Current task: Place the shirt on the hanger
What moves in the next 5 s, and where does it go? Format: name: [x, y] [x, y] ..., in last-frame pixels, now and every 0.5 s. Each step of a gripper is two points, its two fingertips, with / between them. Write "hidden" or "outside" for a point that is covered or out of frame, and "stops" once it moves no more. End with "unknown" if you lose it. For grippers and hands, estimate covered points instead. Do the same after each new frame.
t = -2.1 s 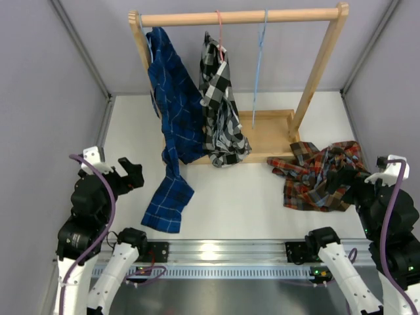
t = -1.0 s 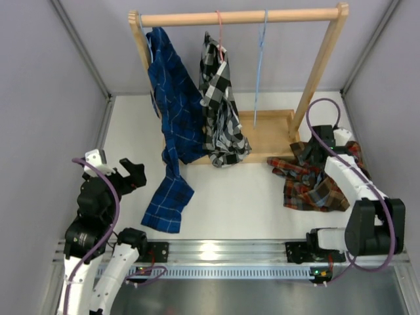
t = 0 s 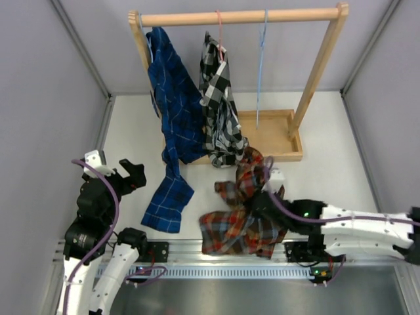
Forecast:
red plaid shirt: [244, 211] [241, 214] [240, 216] [240, 217] [240, 217] [240, 216] [240, 211] [238, 207] [232, 218] stops
robot's left gripper: [118, 173]/[141, 165] [118, 173]/[141, 165] [118, 173]/[142, 165] [118, 173]/[142, 165] [119, 173]/[143, 165] [120, 172]/[144, 165] [121, 172]/[145, 165] [158, 165]/[176, 170] [186, 175]/[197, 185] [204, 186]/[221, 197] [212, 181]/[221, 187]
robot's right gripper: [246, 203]/[247, 203] [217, 198]/[243, 195] [268, 181]/[287, 184] [257, 179]/[258, 179] [254, 172]/[269, 169] [243, 171]/[252, 168] [252, 150]/[252, 150] [250, 176]/[250, 176] [222, 213]/[223, 213] [227, 193]/[227, 193] [233, 191]/[234, 190]

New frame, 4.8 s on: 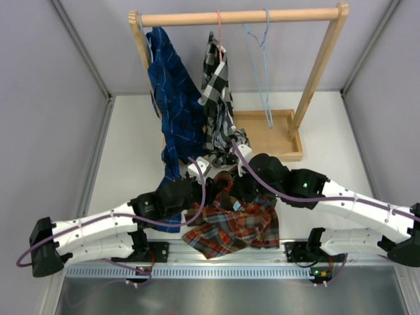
red plaid shirt: [232, 217] [232, 215] [230, 210] [229, 210] [229, 210] [229, 210] [229, 210] [228, 208] [226, 189] [231, 208] [233, 213]
robot's left gripper: [211, 183]/[220, 188] [220, 183]/[220, 183] [202, 170]/[202, 170] [200, 180]/[200, 180] [201, 181]/[201, 181] [200, 181]/[200, 181] [201, 178]/[201, 178] [198, 177]/[198, 177] [187, 147]/[187, 148] [223, 196]/[224, 196] [228, 184]/[238, 191]
robot's right gripper: [230, 192]/[230, 192] [235, 191]/[238, 188] [254, 195]/[270, 193] [246, 211]/[255, 212] [236, 217]/[246, 216] [231, 221]/[240, 219] [234, 212]/[239, 211] [230, 217]/[231, 217] [250, 138]/[251, 137] [280, 194]/[281, 193] [281, 194]/[281, 194]

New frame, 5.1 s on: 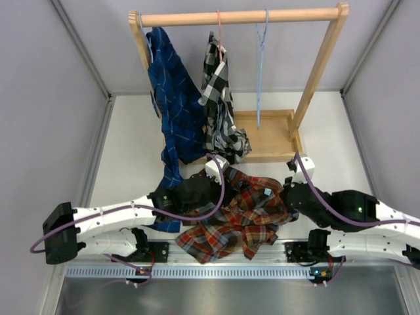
light blue wire hanger: [261, 69] [261, 69] [259, 69] [260, 70] [262, 68] [261, 68] [268, 66] [269, 65] [283, 69] [290, 163] [292, 204]
robot's left gripper: [228, 185]/[237, 191] [231, 190]/[232, 191] [232, 193]/[232, 193] [228, 197]/[229, 197] [228, 198]/[228, 198] [228, 198]/[228, 198] [227, 197]/[228, 197] [225, 198]/[225, 198] [222, 194]/[222, 194] [223, 176]/[223, 176] [229, 176]/[229, 176]
robot's right gripper: [281, 194]/[281, 193] [280, 194]/[280, 194] [265, 160]/[287, 154] [249, 98]/[266, 95] [264, 93]/[268, 92] [264, 96]/[265, 95] [269, 85]/[270, 85] [270, 74]/[270, 74] [286, 73]/[286, 73] [317, 187]/[317, 187] [302, 216]/[302, 215]

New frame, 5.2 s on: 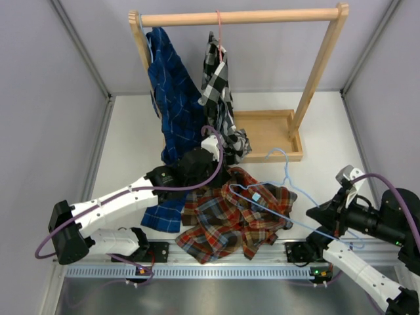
red plaid shirt: [232, 213] [232, 214] [231, 214] [230, 208] [230, 203] [230, 199] [229, 204] [228, 208] [228, 209] [227, 206] [227, 202]
light blue wire hanger: [291, 204] [276, 201] [262, 197] [269, 186] [269, 180] [272, 179] [272, 187] [273, 194] [275, 191] [254, 168] [237, 150]
robot's left gripper: [230, 177]/[230, 177] [236, 183]/[237, 183] [243, 196]/[243, 196] [240, 162]/[240, 162] [244, 162]/[259, 186] [225, 127]/[236, 160] [252, 151]/[248, 180] [253, 169]/[248, 186] [245, 188]/[245, 188] [228, 163]/[228, 163] [224, 162]/[225, 162]
robot's right gripper: [306, 211]/[306, 211] [292, 205]/[292, 205] [265, 202]/[265, 202] [274, 199]/[274, 198] [274, 186]/[274, 186] [277, 183]/[277, 183] [274, 195]/[274, 194] [278, 206]/[278, 205] [277, 203]/[277, 200] [293, 197]/[303, 182] [265, 185]/[269, 186]

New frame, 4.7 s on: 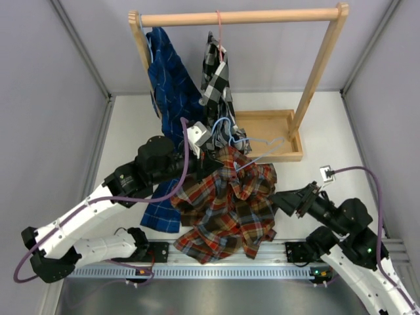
red plaid shirt: [227, 203] [227, 201] [227, 201] [226, 201] [226, 201] [228, 199] [232, 199] [232, 198] [233, 195] [229, 194] [237, 207]
light blue wire hanger: [237, 151] [238, 148] [238, 148] [232, 150] [222, 159] [219, 159] [233, 156] [233, 156] [237, 152] [233, 142] [258, 176]
robot's left gripper: [223, 163]/[223, 163] [226, 160]/[226, 160] [228, 159]/[228, 160] [224, 160]/[224, 160] [205, 173]/[206, 173] [202, 177]/[203, 177] [218, 178]/[218, 179] [216, 175]/[216, 175] [220, 172]/[220, 172] [222, 154]/[222, 154] [243, 185]/[243, 185]
robot's right gripper: [270, 195]/[276, 192] [259, 184]/[263, 186] [242, 190]/[245, 191] [250, 180]/[250, 180] [265, 150]/[265, 150] [266, 138]/[266, 138] [279, 132]/[280, 132] [283, 128]/[283, 128] [267, 132]/[267, 132] [256, 173]/[260, 172] [299, 179]/[306, 160]

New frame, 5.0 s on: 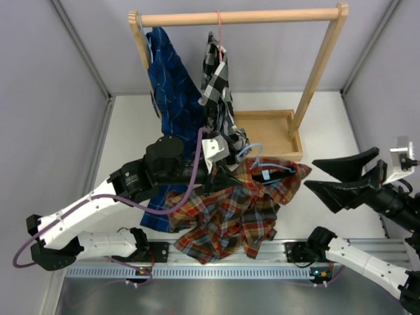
red plaid shirt: [236, 206] [240, 220] [241, 216] [240, 214] [240, 204] [248, 194] [251, 190] [255, 192] [265, 188] [262, 209] [260, 214]
light blue wire hanger: [257, 174] [273, 199] [276, 194] [273, 193] [280, 185] [293, 177] [297, 174] [302, 174] [309, 169] [298, 192] [297, 199]
robot's left gripper: [241, 182]/[241, 182] [250, 201]/[250, 202] [250, 189]/[250, 190] [249, 191]/[249, 191] [215, 151]/[232, 175] [180, 161]/[203, 173] [192, 154]/[192, 154] [187, 160]/[187, 160] [192, 153]/[215, 160] [256, 157]/[258, 185] [257, 197]/[257, 198]
robot's right gripper: [304, 179]/[311, 161] [248, 184]/[248, 182] [252, 175]/[252, 174] [254, 174]/[254, 172] [262, 159]/[262, 159] [279, 142]/[279, 142] [285, 141]/[286, 140] [295, 140]/[296, 140] [306, 135]/[307, 134] [284, 167]/[284, 166] [280, 179]/[280, 178]

